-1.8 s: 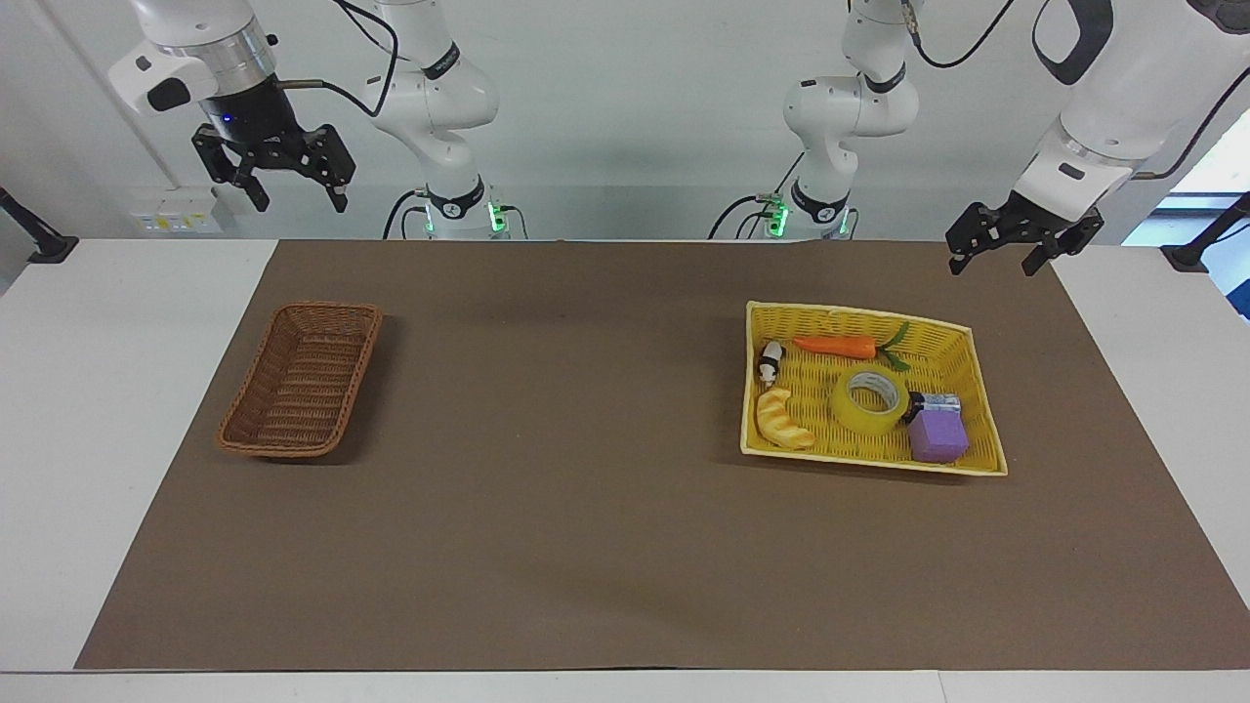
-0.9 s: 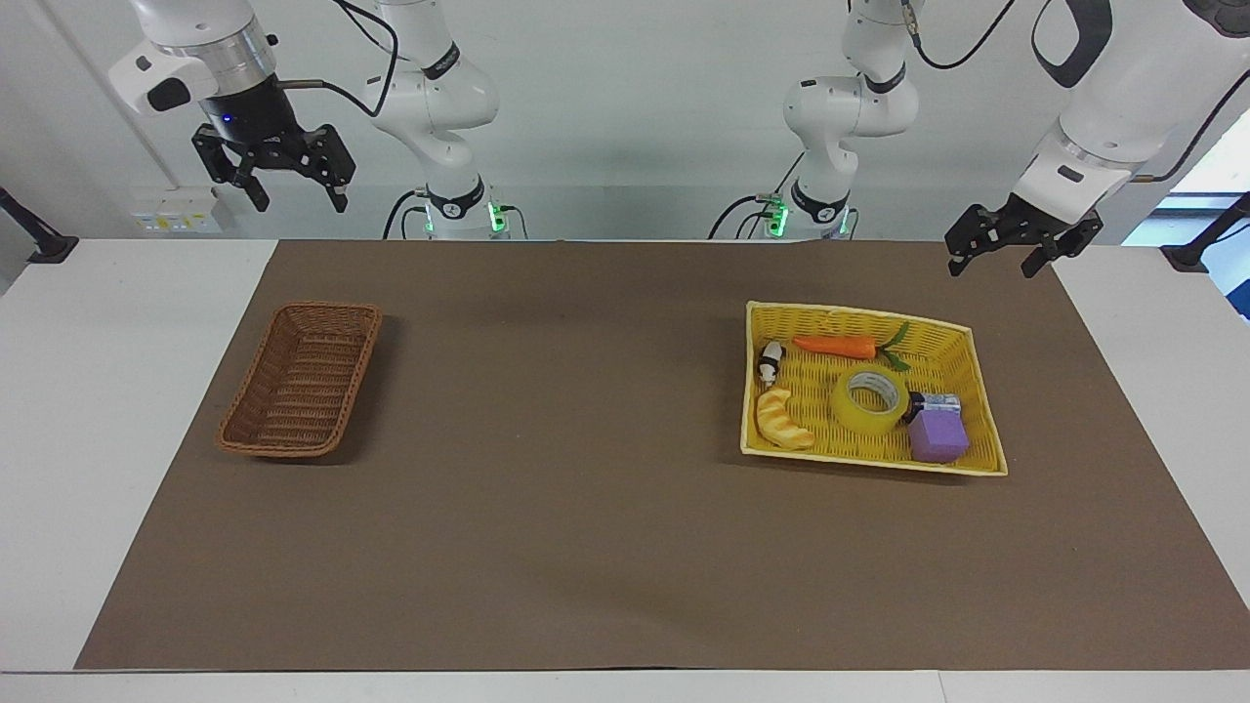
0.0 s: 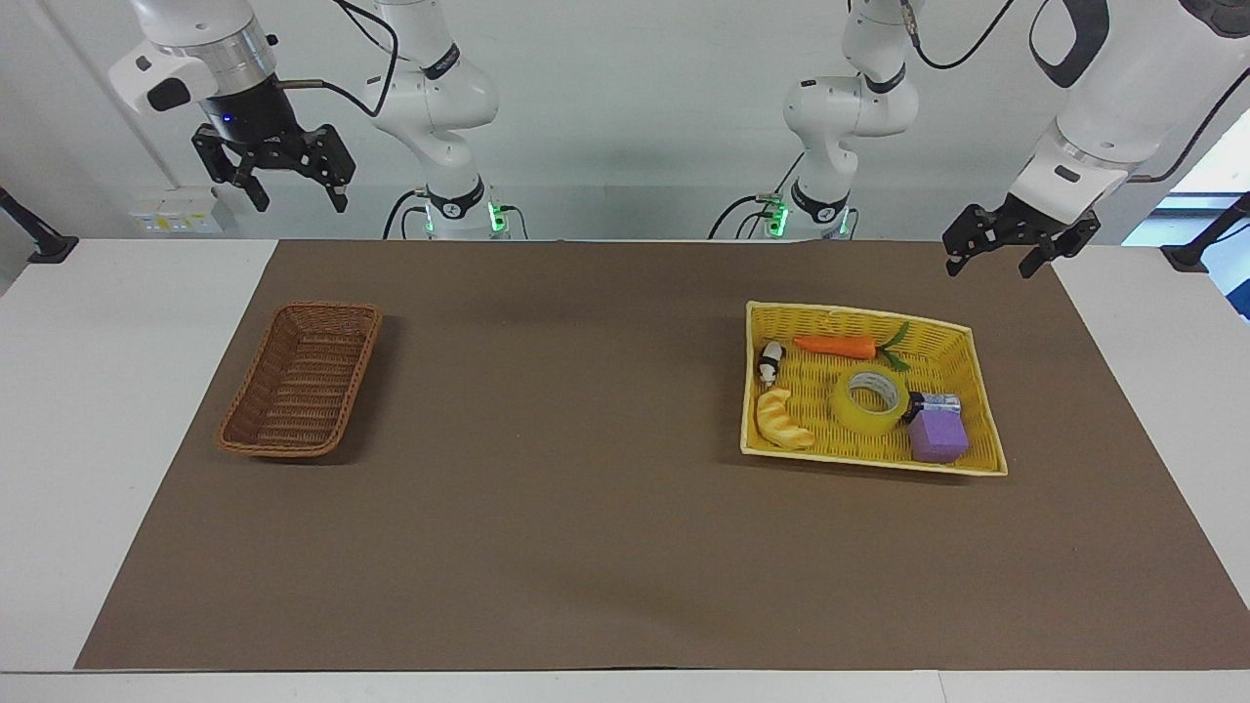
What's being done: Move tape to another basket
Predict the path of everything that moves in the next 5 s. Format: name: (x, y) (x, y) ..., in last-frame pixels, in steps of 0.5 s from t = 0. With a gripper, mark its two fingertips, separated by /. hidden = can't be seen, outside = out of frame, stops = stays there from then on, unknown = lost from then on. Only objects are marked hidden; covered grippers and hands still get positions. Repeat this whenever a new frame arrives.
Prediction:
yellow tape roll: (869, 400) (869, 400) (869, 400) (869, 400) (869, 400) (867, 401) (865, 403) (868, 398) (878, 370) (802, 350) (737, 330)
robot's left gripper: (957, 270)/(1024, 271) (954, 275)/(1016, 268) (946, 303)/(998, 288) (921, 351)/(968, 334) (885, 385)/(923, 372) (877, 399)/(900, 390) (879, 401)/(888, 397) (892, 390)/(903, 387) (890, 365)/(901, 362) (809, 352)/(820, 351) (712, 325)/(723, 327)
robot's right gripper: (267, 205)/(339, 207) (267, 205)/(339, 207) (267, 205)/(339, 207) (267, 205)/(339, 207) (267, 205)/(339, 207) (267, 205)/(339, 207) (267, 205)/(339, 207) (278, 206)/(351, 205) (357, 250)/(423, 239) (486, 286)/(540, 271) (568, 293)/(616, 288)

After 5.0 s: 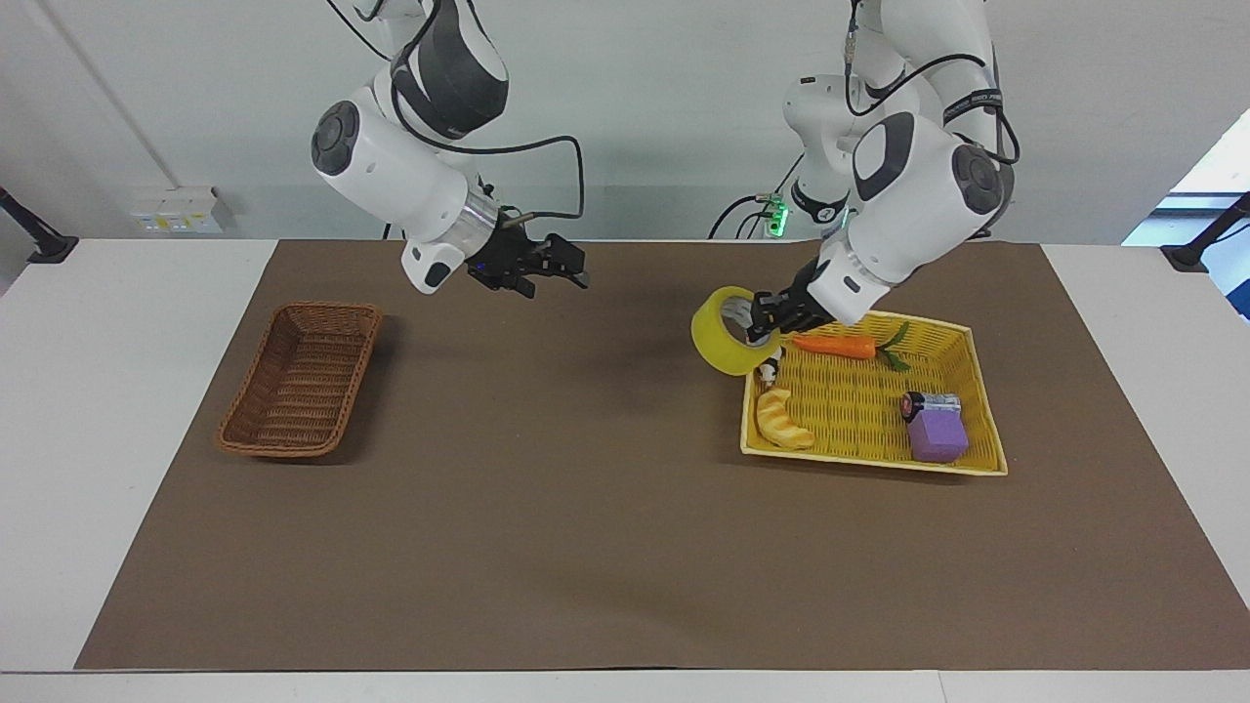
yellow tape roll: (736, 330) (656, 306) (633, 300) (627, 299) (617, 300) (589, 306) (469, 330) (379, 338) (315, 354) (314, 358) (306, 363)
robot's left gripper: (711, 325)/(722, 327) (656, 312)/(667, 315) (645, 311)/(655, 314) (639, 311)/(650, 315) (635, 304)/(656, 310) (675, 296)/(720, 307) (796, 335)/(845, 336) (930, 331)/(988, 332) (963, 279)/(1031, 284) stops
robot's right gripper: (569, 293)/(616, 288) (586, 291)/(630, 289) (579, 291)/(621, 291) (589, 287)/(623, 287) (594, 287)/(621, 286) (568, 291)/(593, 292) (452, 317)/(478, 315) (326, 334)/(354, 328) (289, 347)/(314, 340) (295, 352)/(320, 345) (283, 358)/(314, 349)

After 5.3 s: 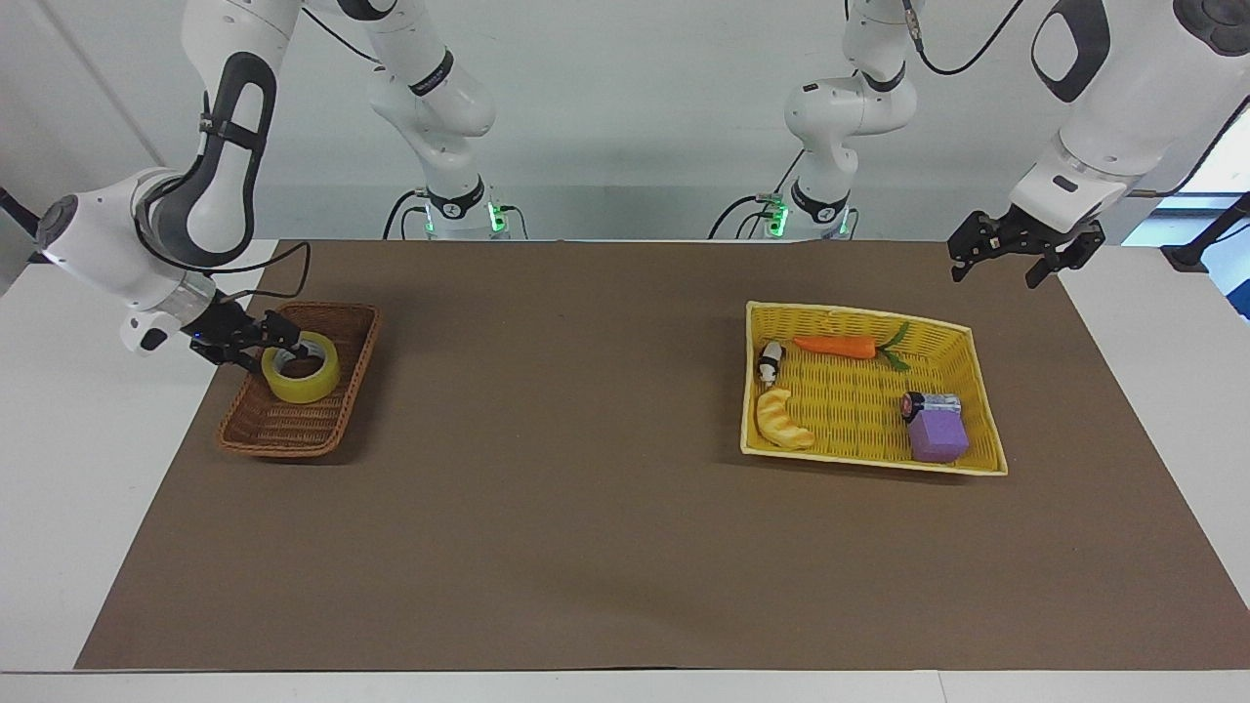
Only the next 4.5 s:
robot's right gripper: (259, 367)/(304, 355) (264, 377)/(318, 364) (332, 346)/(390, 345) (362, 326)/(420, 331) (291, 245)/(354, 253) (242, 188)/(309, 201) (241, 178)/(309, 191) (258, 182)/(324, 192) stops

